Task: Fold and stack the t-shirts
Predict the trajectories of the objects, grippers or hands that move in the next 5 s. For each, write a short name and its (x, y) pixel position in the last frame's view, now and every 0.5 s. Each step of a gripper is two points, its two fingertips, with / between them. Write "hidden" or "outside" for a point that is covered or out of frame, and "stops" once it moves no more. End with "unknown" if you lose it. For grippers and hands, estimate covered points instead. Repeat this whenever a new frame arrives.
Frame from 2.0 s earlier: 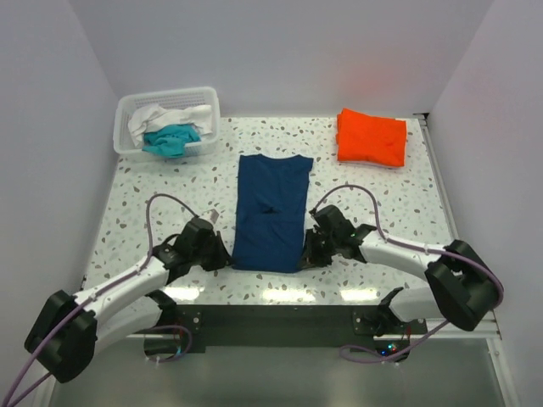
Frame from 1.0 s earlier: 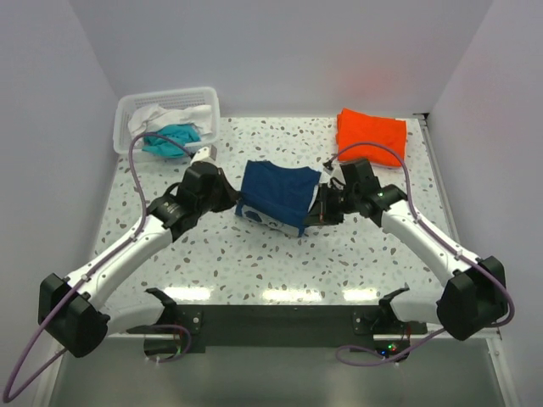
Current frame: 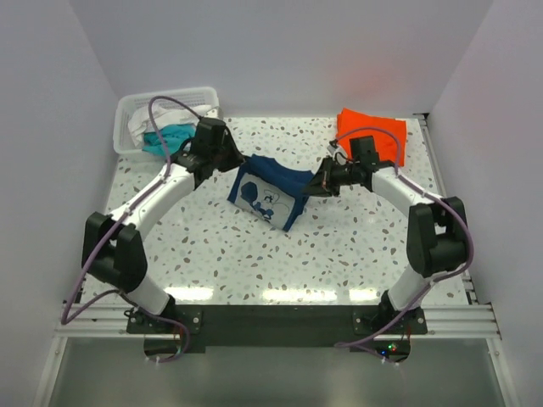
navy blue t-shirt with cartoon print: (271, 191) (271, 188) (273, 188) (273, 188) (277, 200) (288, 216) (290, 220) (290, 220) (287, 220) (293, 204) (308, 169)
robot's left gripper: (244, 159)/(244, 159) (254, 151)/(254, 151) (245, 150)/(268, 141) (256, 159)/(278, 151) (248, 183)/(270, 175) (227, 203)/(251, 194) (209, 207)/(235, 197) (201, 227)/(227, 216) (198, 230)/(224, 219) (192, 232)/(219, 221) (185, 233)/(212, 221)
robot's right gripper: (301, 193)/(302, 193) (303, 180)/(305, 182) (302, 157)/(317, 170) (272, 175)/(290, 184) (281, 188)/(301, 194) (294, 208)/(317, 209) (307, 206)/(333, 208) (304, 210)/(328, 211) (301, 211)/(303, 211) (308, 189)/(310, 188) (320, 152)/(322, 151)

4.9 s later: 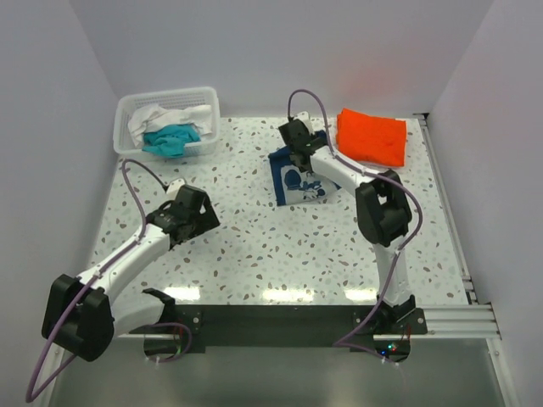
navy blue t-shirt with cartoon print: (304, 173) (329, 145) (342, 130) (348, 123) (349, 116) (359, 116) (369, 122) (371, 133) (373, 137) stops
robot's right gripper: (317, 156)/(319, 156) (348, 120)/(350, 119) (348, 110)/(350, 109) (349, 104)/(351, 104) (352, 96)/(354, 96) (367, 99)/(369, 98) (383, 105)/(385, 105) (386, 122)/(388, 122) (388, 124)/(415, 127) (372, 120)/(399, 123) (347, 133)/(373, 125)

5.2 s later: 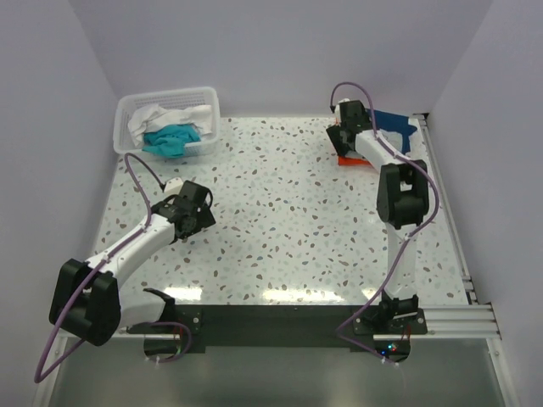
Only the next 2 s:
robot's left gripper: (177, 235)/(205, 222) (177, 235)/(205, 222) (178, 225)/(205, 211) (180, 218)/(207, 203) (176, 227)/(202, 210)
robot's right gripper: (347, 149)/(371, 137) (341, 155)/(362, 140) (347, 113)/(377, 101) (365, 170)/(398, 177) (358, 204)/(388, 213)

